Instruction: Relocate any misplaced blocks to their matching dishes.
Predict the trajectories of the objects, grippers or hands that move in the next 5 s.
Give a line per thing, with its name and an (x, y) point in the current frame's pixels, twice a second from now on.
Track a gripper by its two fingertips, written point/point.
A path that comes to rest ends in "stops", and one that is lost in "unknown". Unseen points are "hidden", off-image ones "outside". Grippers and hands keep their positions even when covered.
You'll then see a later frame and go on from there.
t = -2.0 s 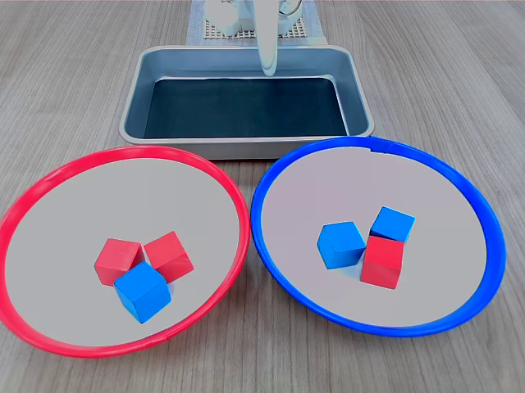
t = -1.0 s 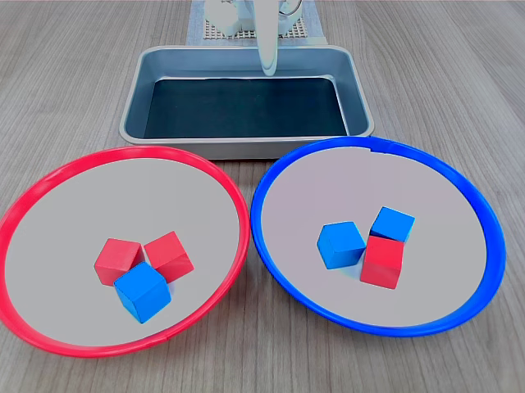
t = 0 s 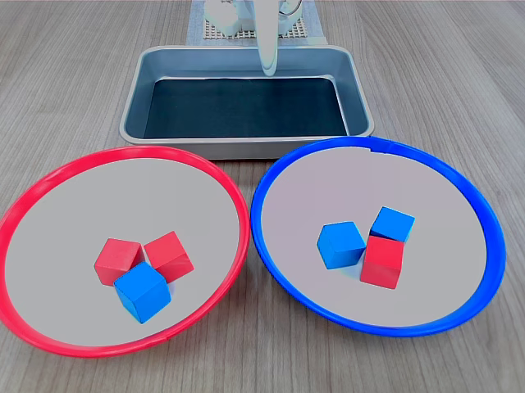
blue block: (341, 245) (341, 245) (341, 245) (341, 245) (341, 245) (341, 245) (341, 244) (342, 241) (343, 235) (343, 229) (343, 224)
white robot gripper: (269, 72)/(269, 75) (269, 72)/(269, 75) (266, 61)/(265, 56) (257, 39)/(259, 15) (286, 163)/(344, 165) (313, 248)/(406, 257) (333, 269)/(417, 272) (340, 274)/(415, 268) (351, 275)/(424, 267) (357, 270)/(420, 266) (355, 262)/(403, 258)

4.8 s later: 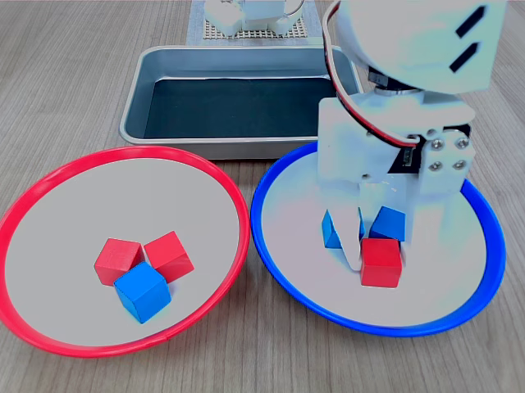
red block: (381, 263) (376, 244) (320, 143) (189, 172) (138, 209) (138, 229) stops
white robot gripper: (357, 269)/(405, 265) (351, 250)/(399, 246) (292, 155)/(349, 160) (167, 174)/(214, 193) (113, 194)/(158, 218) (89, 183)/(142, 201) (69, 171)/(132, 183) (85, 189)/(132, 202) (124, 208)/(119, 231) (169, 226)/(122, 262) (182, 246)/(125, 284)

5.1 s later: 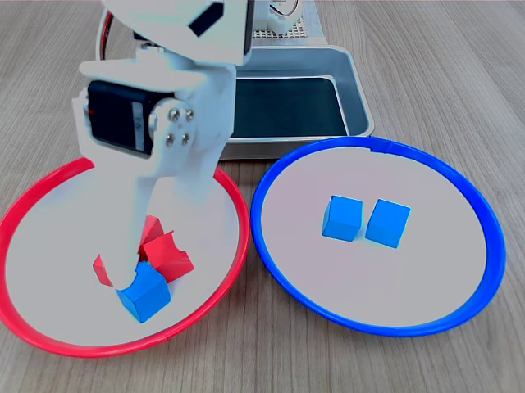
red block: (138, 232) (138, 232) (137, 231) (134, 230) (124, 226) (117, 222) hidden hidden hidden hidden hidden
red block: (168, 257) (168, 257) (163, 254) (153, 250) (143, 244) stops
red block: (117, 262) (117, 262) (116, 262) (114, 262) (103, 262) (100, 263) hidden hidden hidden (100, 263) (100, 263)
blue block: (143, 292) (143, 292) (143, 292) (143, 292) (143, 292) (139, 291) (138, 292) (138, 293) (136, 292) (133, 290) (148, 273)
white robot gripper: (181, 250)/(122, 288) (168, 260)/(106, 296) (187, 272)/(123, 312) (171, 275)/(110, 309) (159, 269)/(93, 304) (153, 265)/(85, 305) (156, 270)/(96, 311) (158, 275)/(107, 317) (158, 277)/(112, 319) (154, 273)/(107, 317) (167, 254)/(122, 299)

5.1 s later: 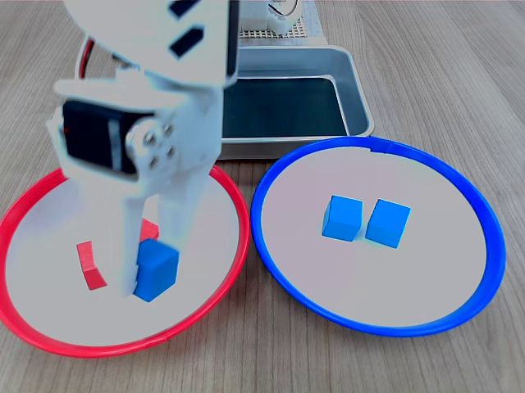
blue block: (152, 269) (323, 210) (344, 240) (363, 256) (369, 255) (367, 250) (365, 245) stops
white robot gripper: (170, 250)/(126, 295) (320, 198)/(331, 241) (325, 236)/(364, 270) (337, 259)/(387, 277) (334, 230)/(381, 238) (317, 173)/(359, 179) (301, 117)/(337, 119) (287, 98)/(308, 97) (272, 79)/(280, 76) (263, 69)/(262, 64) (263, 72)/(262, 67)

